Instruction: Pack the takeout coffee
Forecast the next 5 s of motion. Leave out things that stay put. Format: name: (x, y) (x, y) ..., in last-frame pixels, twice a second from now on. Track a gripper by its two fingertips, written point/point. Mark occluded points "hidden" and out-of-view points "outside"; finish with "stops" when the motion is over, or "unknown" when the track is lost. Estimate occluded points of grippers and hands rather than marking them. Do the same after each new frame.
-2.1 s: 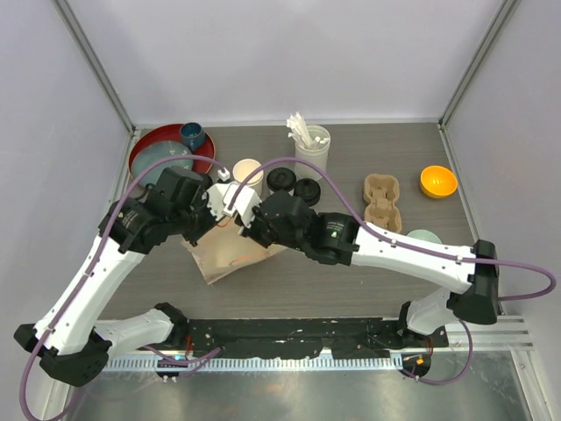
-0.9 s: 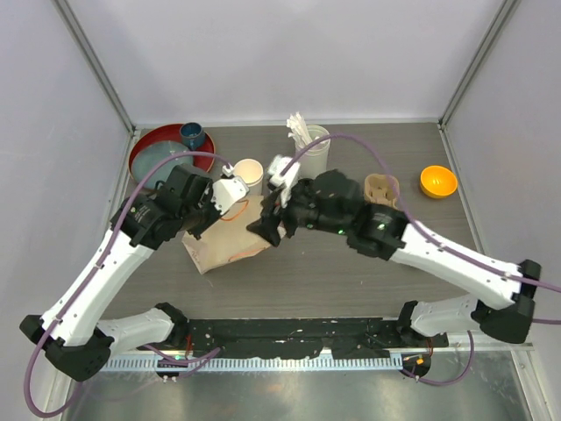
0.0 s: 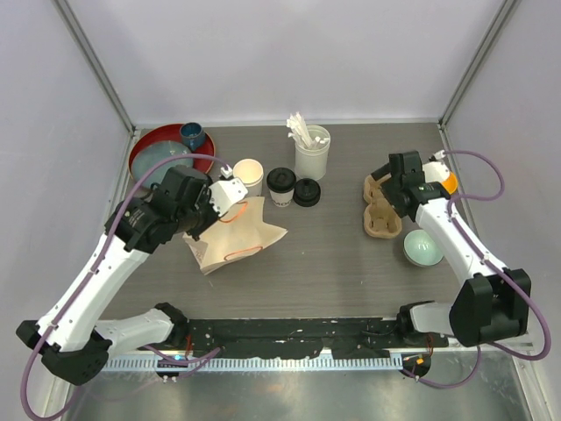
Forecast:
robot's right gripper: (380, 178)/(397, 203) (380, 184)/(389, 209) (379, 195)/(384, 210) (381, 200)/(385, 211) (382, 200)/(384, 207) (381, 193)/(385, 203) (377, 189)/(382, 204) (380, 194)/(385, 204) (382, 195)/(385, 204) (386, 195)/(386, 196) (368, 183)/(380, 191)

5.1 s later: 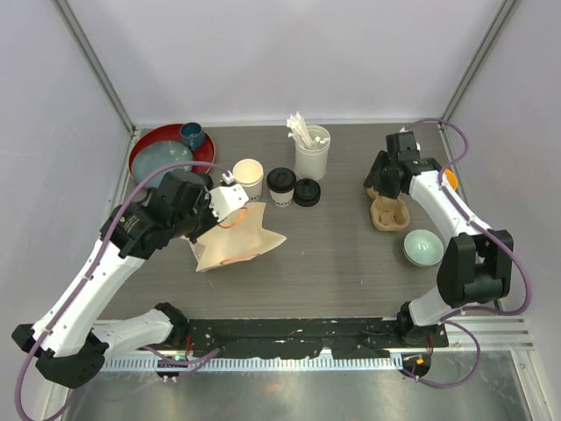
brown pulp cup carrier: (387, 199) (387, 199) (384, 197) (383, 197) (383, 197) (383, 197) (374, 195) (366, 195) (362, 194) (359, 192) (356, 190)
brown pulp cup carrier: (387, 200) (387, 200) (384, 197) (383, 198) (383, 198) (383, 198) (373, 196) (363, 196) (356, 196) (349, 197) (343, 197)
robot's right gripper: (366, 187)/(379, 194) (369, 215)/(380, 214) (372, 215)/(377, 214) (371, 214)/(378, 213) (370, 215)/(373, 214) (372, 216)/(375, 215) (367, 209)/(367, 209) (367, 205)/(367, 205) (372, 200)/(372, 200) (362, 197)/(362, 197) (359, 194)/(359, 194)

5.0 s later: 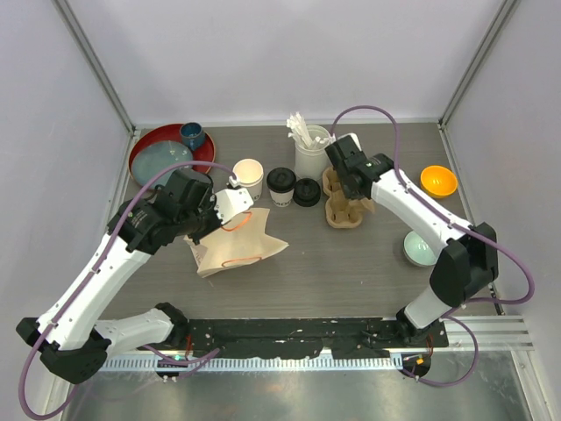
paper bag with orange handles: (234, 242) (227, 233) (215, 232) (215, 235) (218, 237) (220, 238) (220, 237) (220, 236) (221, 238) (224, 242) (226, 245)
brown pulp cup carrier: (356, 190) (340, 200) (315, 236) (317, 254) (319, 256) (322, 256) (325, 253) (319, 232) (299, 218) (271, 221) (243, 224)
robot's left gripper: (211, 223)/(212, 223) (205, 213)/(206, 214) (186, 216)/(186, 217) (189, 220)/(190, 221) (193, 221)/(194, 222) (195, 222)/(195, 223) (195, 221)/(195, 222) (196, 220)/(196, 220) (196, 220)/(196, 221) (202, 224)/(203, 225) (207, 230)/(207, 230)
robot's right gripper: (359, 192)/(359, 192) (333, 207)/(333, 207) (330, 252)/(330, 252) (328, 266)/(333, 244) (304, 240)/(330, 237) (310, 255)/(336, 255) (315, 254)/(330, 254) (313, 236)/(327, 234) (279, 203)/(292, 195) (229, 217)/(240, 206) (228, 224)/(238, 215)

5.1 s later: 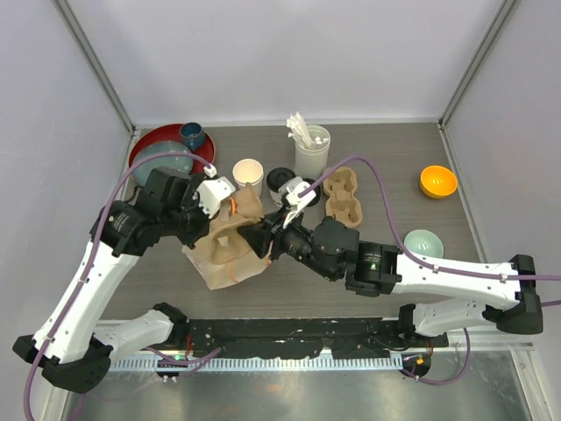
paper bag with orange handles: (227, 246) (222, 239) (229, 243) (236, 253) (238, 258) (243, 263) (246, 259) (249, 251) stops
brown pulp cup carrier: (235, 225) (243, 242) (255, 264) (245, 259) (241, 260) (246, 262) (250, 262) (252, 262) (251, 262) (253, 264) (257, 267)
robot's left gripper: (208, 231)/(209, 231) (207, 231)/(207, 232) (207, 233)/(207, 234) (214, 243)/(214, 243) (222, 240)/(222, 240) (224, 228)/(224, 229) (224, 226)/(224, 227) (227, 226)/(227, 226) (225, 228)/(226, 229) stops
robot's right gripper: (240, 227)/(250, 219) (248, 243)/(257, 236) (263, 262)/(272, 256) (249, 242)/(260, 237) (241, 247)/(252, 240) (251, 257)/(261, 250) (253, 253)/(264, 247) (257, 253)/(269, 246) (246, 257)/(269, 243) (252, 259)/(275, 240) (239, 249)/(264, 228)

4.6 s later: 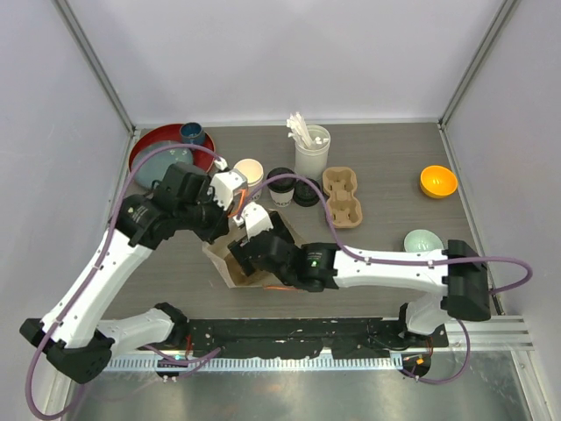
paper bag with orange handles: (252, 249) (250, 251) (257, 259) (257, 267) (262, 272) (268, 259) (279, 248) (281, 245) (268, 243) (240, 230) (215, 229)
brown pulp cup carrier: (254, 265) (258, 267) (264, 272) (268, 280) (271, 287) (271, 273) (280, 263) (283, 258) (269, 255) (241, 242) (217, 240)
brown pulp cup carrier: (342, 197) (342, 197) (342, 197) (342, 197) (342, 197) (342, 197) (369, 190) (382, 189) stops
robot's left gripper: (228, 230)/(229, 230) (230, 232)/(231, 233) (233, 239)/(234, 240) (235, 244)/(235, 245) (244, 247)/(244, 247) (250, 234)/(250, 235) (262, 221)/(263, 222) (266, 221)/(266, 221) (262, 223)/(262, 224) (218, 207)/(218, 208) (192, 211)/(192, 211)
robot's right gripper: (243, 251)/(268, 232) (235, 248)/(261, 225) (265, 216)/(293, 197) (339, 163)/(373, 165) (322, 209)/(343, 205) (328, 219)/(337, 216) (361, 210)/(367, 209) (361, 204)/(380, 201) (358, 186)/(382, 182) (312, 177)/(332, 172) (276, 166)/(292, 155)

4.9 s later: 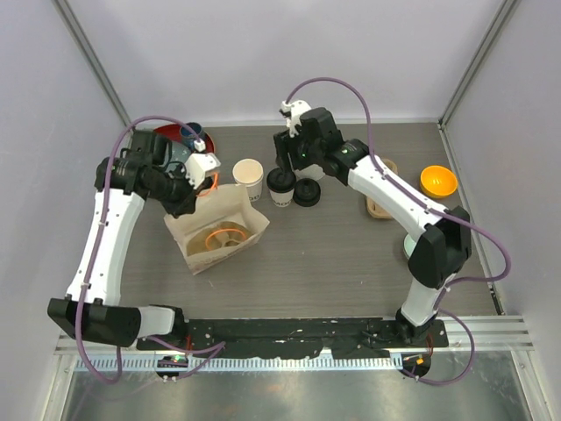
paper bag with orange handles: (216, 229) (206, 226) (204, 225) (205, 225) (206, 225) (207, 225) (209, 222) (227, 229) (255, 252) (262, 256) (262, 255)
brown pulp cup carrier: (218, 240) (210, 237) (211, 237) (212, 237) (214, 237) (216, 237) (218, 234) (231, 239) hidden (262, 266) (262, 266)
white coffee cup with black lid: (281, 187) (281, 187) (281, 187) (281, 187) (281, 187) (281, 183) (281, 185) (291, 169) (307, 163) (301, 185) (277, 217)
robot's left gripper: (194, 210)/(195, 210) (180, 208)/(181, 208) (183, 207)/(183, 208) (184, 207)/(184, 208) (185, 207)/(185, 208) (186, 207)/(186, 207) (188, 204)/(188, 204) (209, 209)/(209, 210) (241, 229)/(241, 230) (246, 212)/(252, 226) (226, 206)/(235, 223)
robot's right gripper: (278, 163)/(295, 154) (267, 189)/(271, 172) (270, 190)/(273, 176) (273, 187)/(276, 176) (273, 191)/(277, 180) (275, 187)/(276, 185) (276, 188)/(276, 187) (287, 167)/(288, 166) (317, 164)/(318, 162) (314, 194)/(315, 192) (281, 223)/(281, 221)

